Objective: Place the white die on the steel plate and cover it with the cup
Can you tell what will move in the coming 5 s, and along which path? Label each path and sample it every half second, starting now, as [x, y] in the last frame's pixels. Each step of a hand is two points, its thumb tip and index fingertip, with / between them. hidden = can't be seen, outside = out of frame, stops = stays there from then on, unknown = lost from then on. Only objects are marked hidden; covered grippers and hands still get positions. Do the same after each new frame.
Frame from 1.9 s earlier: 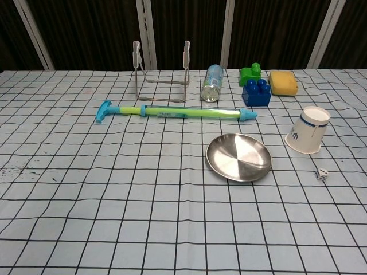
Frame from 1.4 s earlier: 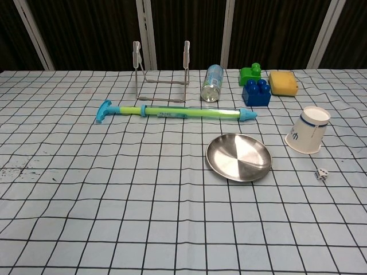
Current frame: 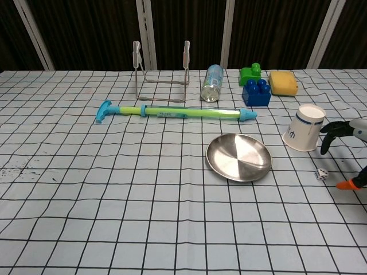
white die: [322, 174] [322, 174] [322, 174] [321, 174] [322, 173] [322, 171] [322, 165] [322, 135] [272, 117] [221, 149] [224, 153]
white paper cup with blue stripe: [304, 128] [302, 128] [300, 126] [298, 125] stops
robot hand: [337, 186]/[323, 153] [331, 185]/[322, 159] [325, 182]/[320, 162] [321, 179]/[318, 164] [322, 178]/[321, 165] [323, 177]/[323, 166] [323, 171]/[324, 160] [322, 140]/[324, 128] [273, 122]/[273, 109] [222, 154]/[221, 143] [224, 157]/[224, 147]

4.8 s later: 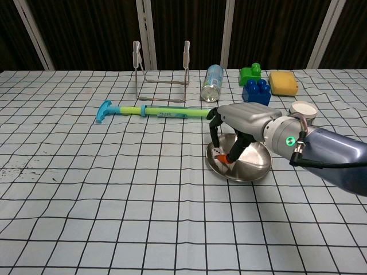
white die: [217, 153] [233, 154] [240, 156] stops
white paper cup with blue stripe: [296, 124] [296, 124] [296, 124] [296, 124] [296, 124] [296, 124] [299, 124] [300, 125] [304, 126] [313, 127] [315, 128]
robot hand: [217, 157]/[217, 147] [235, 158]/[234, 147] [243, 159]/[240, 149] [250, 157]/[227, 106] [278, 119]/[264, 65] [287, 123]/[283, 98] [296, 117]/[294, 100] [302, 121]/[300, 103] [307, 124]/[306, 104] [318, 125]/[316, 105] [321, 127]/[318, 105]

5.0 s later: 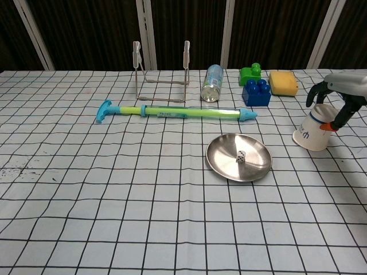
white paper cup with blue stripe: [315, 128] [310, 124] [267, 129] [242, 134] [247, 139] [245, 148] [240, 146] [235, 138] [247, 136] [249, 154] [227, 150]
round steel plate: [239, 158] [239, 158] [239, 158] [239, 158] [239, 158] [240, 158] [238, 155] [236, 151] [242, 150] [245, 164] [232, 166]
robot hand: [321, 127]/[318, 105] [315, 123]/[312, 103] [272, 128]/[265, 107] [247, 134]/[240, 112] [251, 140]/[244, 118] [249, 150]/[241, 127] [243, 150]/[234, 126] [235, 143]/[227, 120] [247, 141]/[240, 119] [249, 161]/[240, 137] [226, 157]/[218, 134]

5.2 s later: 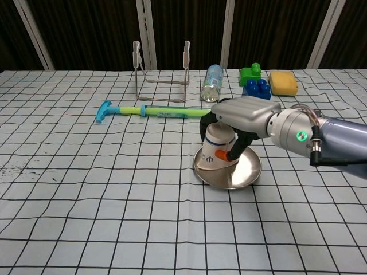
white paper cup with blue stripe: [218, 147] [238, 138] [239, 152] [228, 157] [218, 145] [227, 129] [267, 98] [309, 106] [317, 123] [320, 125] [321, 125]
round steel plate: [227, 165] [228, 161] [236, 166] [237, 170] [227, 166] [221, 166] [224, 163] stops
robot hand: [216, 154]/[209, 131] [237, 145]/[229, 122] [239, 160]/[230, 135] [227, 166]/[218, 141] [215, 152]/[208, 130] [225, 136]/[218, 113] [264, 105]/[258, 81] [306, 112]/[302, 91] [314, 129]/[309, 107] [334, 136]/[310, 88] outside

